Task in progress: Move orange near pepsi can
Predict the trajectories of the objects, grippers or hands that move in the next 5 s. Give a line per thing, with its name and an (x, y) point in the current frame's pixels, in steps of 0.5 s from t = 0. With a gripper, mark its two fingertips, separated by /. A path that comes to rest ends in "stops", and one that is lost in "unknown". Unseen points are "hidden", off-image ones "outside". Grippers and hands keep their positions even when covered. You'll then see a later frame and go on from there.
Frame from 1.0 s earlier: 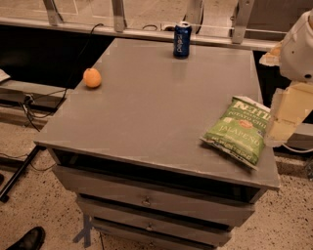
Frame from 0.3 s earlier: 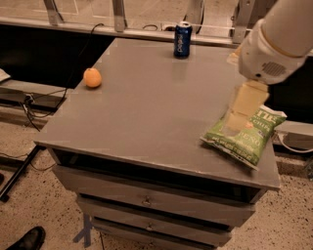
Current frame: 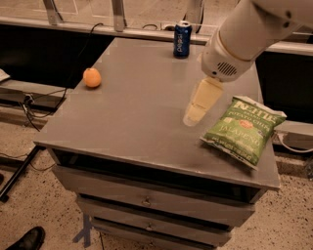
orange: (92, 78) (92, 78) (92, 78) (92, 78) (92, 78) (94, 76) (100, 72) (106, 69) (120, 58) (127, 58) (147, 57)
robot gripper with yellow fingers: (189, 122)/(200, 58) (146, 108)/(165, 52) (132, 108)/(152, 54) (100, 106)/(125, 56) (82, 101)/(109, 58) (76, 94)/(101, 59) (86, 85)/(104, 60) (95, 76)/(108, 60) (110, 64)/(121, 52) (116, 64)/(128, 52) (136, 62)/(149, 51)

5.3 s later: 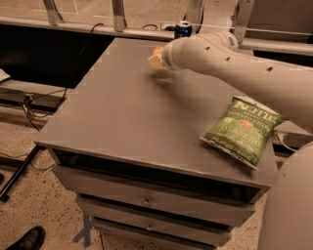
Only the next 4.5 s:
orange: (160, 56) (177, 55) (186, 55) (189, 54) (190, 53) (191, 56) stops
robot gripper with yellow fingers: (150, 60)/(163, 50) (166, 59)/(181, 50) (175, 58)/(191, 50) (178, 57)/(194, 49) (179, 56)/(195, 49) (176, 58)/(199, 47) (169, 61)/(207, 41) (179, 54)/(220, 33) (197, 47)/(235, 26) (210, 43)/(246, 22)

